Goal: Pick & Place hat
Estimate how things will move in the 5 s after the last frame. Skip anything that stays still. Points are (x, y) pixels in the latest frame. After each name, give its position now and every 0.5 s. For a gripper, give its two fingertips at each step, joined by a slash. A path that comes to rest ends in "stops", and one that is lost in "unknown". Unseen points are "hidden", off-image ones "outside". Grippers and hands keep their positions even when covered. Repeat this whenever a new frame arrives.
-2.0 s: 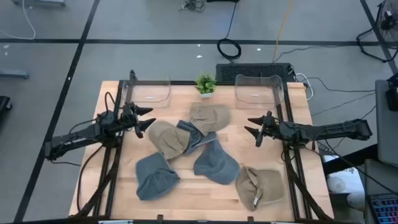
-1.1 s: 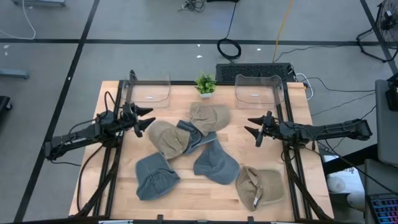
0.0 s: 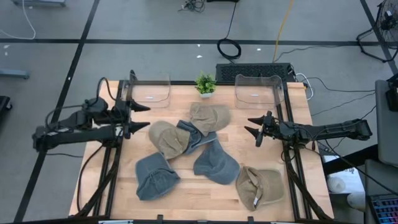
robot's left gripper: (152, 110)/(151, 124) (171, 124)/(170, 136) (177, 144)/(176, 154) (176, 162)/(173, 172) (163, 161)/(162, 178) (162, 155)/(164, 170) (166, 149)/(169, 165) (171, 148)/(174, 161) (165, 146)/(167, 160) stops

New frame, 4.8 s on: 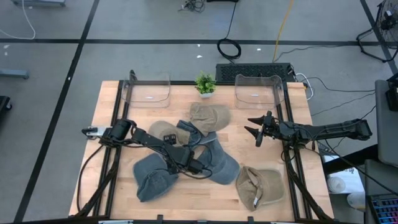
tan baseball cap: (169, 139) (169, 139) (169, 141) (169, 142) (167, 138) (165, 134) (167, 134) (170, 132) (184, 125) (195, 115) (201, 104)
robot's left gripper: (166, 144)/(168, 157) (166, 148)/(167, 154) (163, 153)/(163, 153) (161, 142)/(161, 142) (153, 126)/(153, 126) (151, 127)/(151, 128) (154, 129)/(154, 129) (157, 125)/(157, 125) (173, 118)/(173, 118) (184, 105)/(184, 106) (189, 93)/(189, 94)
robot's right gripper: (245, 128)/(248, 121) (245, 128)/(248, 121) (245, 128)/(248, 121) (245, 128)/(248, 121) (245, 128)/(248, 121) (245, 128)/(248, 121) (246, 121)/(248, 116) (247, 117)/(250, 109) (244, 111)/(247, 102) (239, 105)/(244, 94) (225, 105)/(229, 93)

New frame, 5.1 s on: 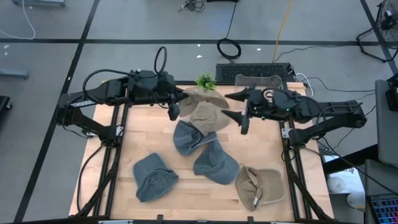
tan baseball cap: (203, 101) (202, 105) (201, 108) (200, 110) (200, 111) (213, 120) (225, 129) (235, 137) (241, 139) stops
robot's left gripper: (190, 93)/(190, 93) (191, 98)/(191, 98) (191, 99)/(191, 99) (192, 103)/(192, 103) (191, 102)/(191, 103) (190, 104)/(192, 111) (192, 103)/(192, 112) (203, 109)/(203, 112) (221, 123)/(217, 123) (220, 129)/(213, 129) (216, 133)/(210, 132)
robot's right gripper: (221, 111)/(224, 97) (215, 108)/(220, 94) (211, 109)/(216, 95) (210, 107)/(214, 99) (210, 109)/(210, 109) (227, 101)/(227, 101) (251, 104)/(251, 104) (257, 115)/(257, 115) (261, 116)/(261, 116) (259, 114)/(259, 114) (258, 113)/(258, 113)

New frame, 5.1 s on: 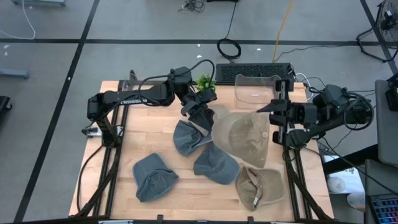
tan baseball cap: (241, 137) (241, 134) (242, 132) (229, 108) (215, 84) (195, 64) (183, 71) (190, 86) (196, 89) (196, 88) (207, 96)
robot's left gripper: (216, 133)/(210, 132) (222, 128)/(219, 128) (219, 131)/(218, 131) (214, 127)/(214, 127) (195, 100)/(195, 100) (165, 78)/(165, 78) (156, 89)/(156, 89) (166, 101)/(166, 101) (170, 101)/(170, 101) stops
robot's right gripper: (258, 112)/(258, 112) (257, 112)/(257, 112) (256, 112)/(256, 112) (252, 98)/(253, 95) (259, 89)/(261, 83) (255, 88)/(256, 84) (229, 100)/(232, 88) (212, 109)/(215, 93) (213, 111)/(216, 97) (217, 112)/(217, 101) (218, 107)/(218, 105)

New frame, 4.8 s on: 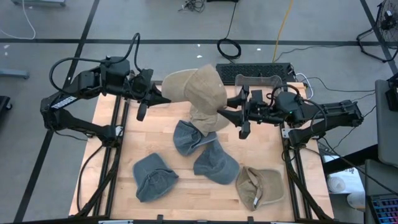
tan baseball cap: (196, 88) (223, 108) (248, 121) (265, 101) (275, 86) (277, 78) (279, 70) (275, 77) (272, 84) stops
robot's left gripper: (170, 100)/(170, 100) (171, 98)/(170, 101) (169, 84)/(171, 91) (165, 81)/(170, 94) stops
robot's right gripper: (217, 110)/(218, 103) (220, 108)/(220, 107) (245, 107)/(245, 107) (259, 96)/(259, 96) (277, 71)/(277, 71) (292, 57)/(292, 56) (279, 51)/(279, 50) (274, 60)/(274, 59) (272, 73)/(272, 72) stops

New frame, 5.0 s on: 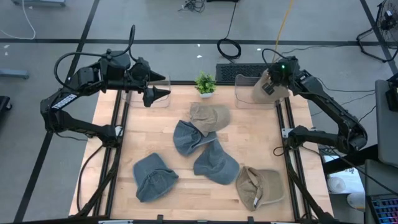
robot's left gripper: (165, 79)/(170, 92) (166, 80)/(170, 94) (166, 80)/(170, 94) (166, 80)/(170, 93) (166, 80)/(170, 93) (166, 78)/(170, 92) (167, 78)/(171, 90) (168, 85)/(172, 91) (167, 91)/(172, 92) (158, 107)/(166, 103) (148, 109)/(161, 106)
robot's right gripper: (272, 73)/(272, 73) (272, 74)/(272, 74) (273, 76)/(274, 75) (273, 77)/(276, 75) (270, 70)/(280, 64) (261, 56)/(273, 49) (244, 71)/(252, 62) (236, 82)/(244, 69) (210, 105)/(217, 89) (206, 120)/(211, 103) (206, 121)/(211, 103)

